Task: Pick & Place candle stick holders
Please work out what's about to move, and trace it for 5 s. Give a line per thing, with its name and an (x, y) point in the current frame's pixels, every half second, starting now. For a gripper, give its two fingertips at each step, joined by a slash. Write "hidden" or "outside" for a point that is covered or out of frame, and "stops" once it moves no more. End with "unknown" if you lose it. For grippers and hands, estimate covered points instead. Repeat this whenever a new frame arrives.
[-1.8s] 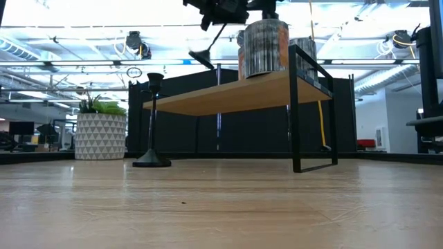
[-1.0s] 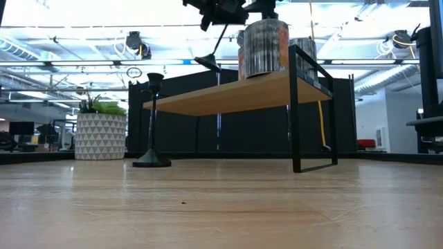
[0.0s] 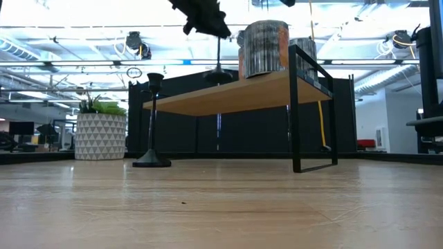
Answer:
black candlestick holder: (219, 50) (202, 61) (198, 67) (199, 71) (201, 74) stops
robot's left gripper: (227, 37)/(231, 34) (210, 50)/(214, 49) (202, 56)/(205, 55) (202, 60)/(205, 59) (201, 74)/(205, 73) (201, 74)/(205, 73) (193, 78)/(202, 75) (171, 67)/(179, 55) (154, 62)/(161, 50) (152, 81)/(160, 76) (147, 86)/(155, 84)

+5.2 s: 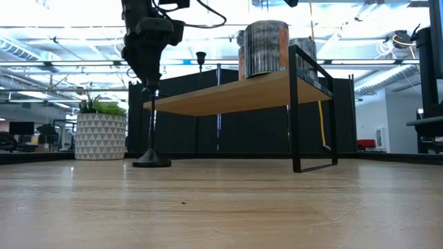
black candlestick holder: (152, 120) (152, 120) (143, 113) (133, 73) (153, 26) (181, 24) (178, 46) (170, 61) (168, 62) (167, 64) (163, 67)
robot's left gripper: (148, 89)/(156, 86) (154, 95)/(156, 93) (151, 91)/(151, 90) (115, 52)/(115, 51) outside (166, 0)/outside (165, 24)/(165, 23) (161, 40)/(161, 40) (160, 43)/(161, 42) stops

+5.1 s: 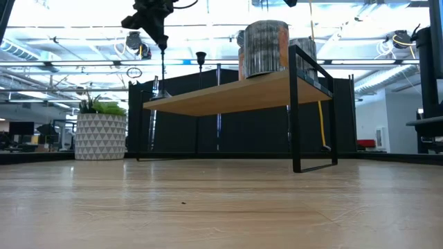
robot's left gripper: (159, 44)/(162, 42) (165, 37)/(168, 34) (146, 10)/(149, 6) (110, 7)/(114, 3) outside outside outside outside outside outside outside
robot's right gripper: outside outside outside outside outside outside outside outside/(313, 2) (333, 11)/(330, 20) (334, 8)/(331, 17) (334, 8)/(331, 17)

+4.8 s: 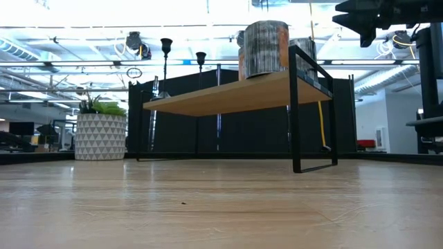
black candlestick holder: hidden hidden hidden hidden hidden hidden hidden (197, 59) (194, 62) (191, 64) (191, 65)
robot's left gripper: outside outside outside outside outside outside outside (186, 36)/(187, 36) (185, 39)/(185, 38) (191, 38)/(193, 36) (191, 36)/(193, 34)

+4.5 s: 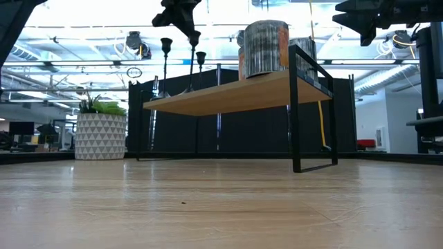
robot's left gripper: (191, 38)/(193, 36) (191, 36)/(193, 34) (184, 17)/(186, 15) (170, 14)/(172, 12) (171, 62)/(174, 63) (173, 77)/(176, 78) (178, 88)/(182, 88) (177, 98)/(181, 99) (182, 99)/(185, 100) (187, 102)/(190, 103) (177, 48)/(180, 46)

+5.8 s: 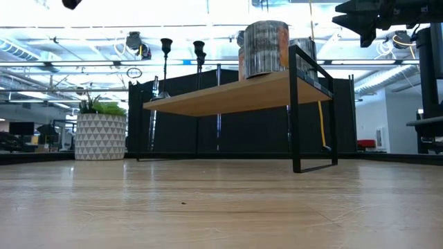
robot's left gripper: outside (97, 5)/outside (81, 30)/(77, 24) (70, 37)/(64, 31) stops
robot's right gripper: (334, 9)/(331, 18) (334, 9)/(331, 18) outside/(342, 4) (349, 1)/(340, 12) (328, 48)/(327, 54) (338, 55)/(338, 59) (335, 80)/(337, 81) stops

